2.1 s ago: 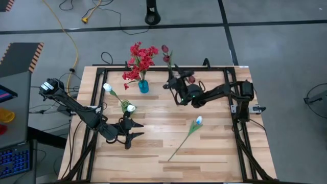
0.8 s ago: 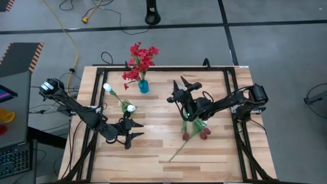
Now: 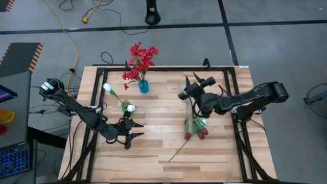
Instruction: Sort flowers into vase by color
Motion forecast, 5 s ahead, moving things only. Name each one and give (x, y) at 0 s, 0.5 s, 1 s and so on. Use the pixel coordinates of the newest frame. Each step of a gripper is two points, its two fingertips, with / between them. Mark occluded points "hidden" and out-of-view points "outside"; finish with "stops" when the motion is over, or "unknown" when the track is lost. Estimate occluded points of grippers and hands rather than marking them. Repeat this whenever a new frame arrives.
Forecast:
robot's right gripper: (187, 76)/(193, 72) (191, 88)/(195, 85) (186, 92)/(190, 89) (187, 90)/(191, 87) (186, 92)/(191, 87) (186, 97)/(193, 93) (183, 100)/(190, 96) (184, 104)/(190, 100) (185, 103)/(190, 100) (187, 103)/(192, 100) (188, 104)/(193, 100)

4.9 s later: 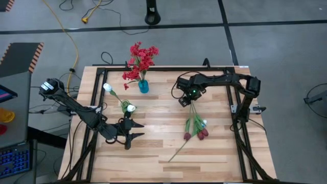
clear glass vase: (190, 91) (192, 94) (189, 93) (182, 88) (179, 85) (181, 87) (182, 94) (183, 100) stops
bunch of dark red tulips: (195, 122) (197, 124) (197, 124) (195, 122) (194, 121) (194, 122) (196, 125) (198, 128) stops
white tulip with long stem: (192, 137) (194, 139) (196, 140) (195, 141) (195, 141) (195, 141) (197, 142) (199, 144) stops
robot's left gripper: (144, 127)/(145, 133) (145, 127)/(145, 133) (145, 127)/(145, 133) (145, 127)/(145, 133) (145, 127)/(145, 133) (145, 127)/(145, 133) (145, 127)/(145, 133) (146, 125)/(147, 131) (165, 124)/(165, 130) (178, 124)/(176, 129) (184, 126)/(182, 130)
robot's right gripper: (188, 104)/(193, 100) (191, 107)/(196, 103) (190, 107)/(195, 103) (180, 103)/(185, 100) (176, 96)/(180, 94) (178, 100)/(183, 97) (183, 106)/(187, 101) (186, 113)/(191, 108) stops

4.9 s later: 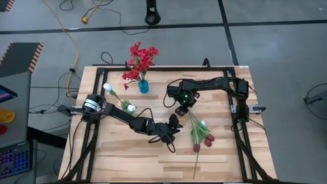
white tulip: (129, 107) (129, 107) (129, 107) (129, 107) (129, 107) (129, 107) (130, 105) (132, 103) stops
robot's left gripper: (182, 126)/(180, 130) (182, 126)/(179, 128) (180, 126)/(177, 128) (179, 122)/(176, 125) (180, 122)/(177, 125) (181, 121)/(179, 124) (182, 119)/(180, 123) (184, 111)/(183, 116) (187, 106)/(186, 111) (185, 109)/(182, 116) (186, 109)/(182, 117)
robot's right gripper: (187, 113)/(191, 108) (189, 114)/(193, 108) (189, 115)/(193, 110) (187, 114)/(190, 109) (187, 115)/(191, 108) (191, 114)/(195, 107) (197, 123)/(201, 116) (195, 129)/(200, 122) (196, 133)/(200, 126) (193, 133)/(198, 126) (191, 135)/(195, 128)

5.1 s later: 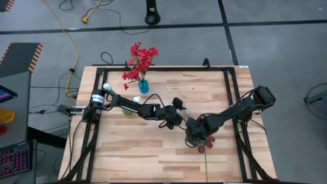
robot's right gripper: (191, 135)/(195, 127) (191, 134)/(195, 126) (191, 131)/(195, 124) (191, 131)/(195, 124) (192, 132)/(196, 125) (192, 132)/(196, 125) (191, 131)/(195, 124) (193, 129)/(198, 122) (196, 131)/(200, 123) (198, 130)/(202, 123) (199, 128)/(201, 124)

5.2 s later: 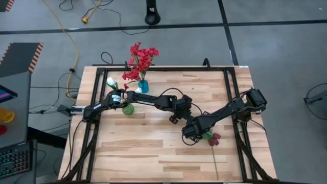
clear glass vase: (182, 109) (182, 110) (183, 111) (184, 112) (184, 113) (185, 114) (185, 115) (187, 117) (188, 116) (189, 115) (190, 114)
bunch of dark red tulips: (204, 128) (205, 127) (206, 128) (208, 130) (209, 132) (212, 135) (214, 137) (217, 135) (220, 135) (224, 134) (230, 132)
robot's left gripper: (187, 111)/(184, 115) (188, 112)/(185, 116) (189, 117)/(187, 121) (193, 122)/(190, 126) (193, 122)/(191, 126) (194, 123)/(192, 127) (195, 123)/(192, 127) (195, 122)/(193, 125) (196, 119)/(193, 124) (197, 116)/(194, 121) (200, 117)/(196, 121)
robot's right gripper: (199, 126)/(200, 125) (200, 125)/(200, 125) (200, 125)/(200, 125) (200, 124)/(200, 124) (200, 126)/(200, 123) (200, 127)/(200, 121) (202, 124)/(203, 119) (205, 119)/(207, 113) (208, 116)/(209, 110) (213, 107)/(215, 102) (220, 95)/(222, 90)

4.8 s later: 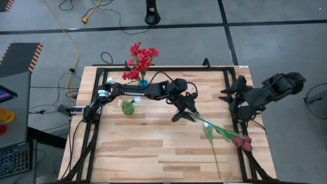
clear glass vase: (190, 114) (190, 111) (188, 106) (182, 101) (172, 92) (156, 86) (142, 89) (140, 91) stops
bunch of dark red tulips: (226, 133) (233, 127) (234, 120) (232, 112) (226, 99) (200, 86) (161, 71) (137, 61) stops
robot's left gripper: (198, 117)/(195, 121) (201, 115)/(198, 119) (198, 106)/(195, 112) (193, 101)/(189, 108) (183, 89)/(180, 96) (161, 76)/(159, 84) (144, 80)/(143, 86) (141, 81)/(142, 87) (139, 79)/(139, 85) stops
robot's right gripper: (218, 98)/(220, 92) (221, 94)/(223, 88) (221, 91)/(224, 85) (227, 78)/(230, 73) (219, 78)/(223, 73) (208, 86)/(212, 82) (186, 94)/(188, 89) (168, 91)/(170, 85) stops

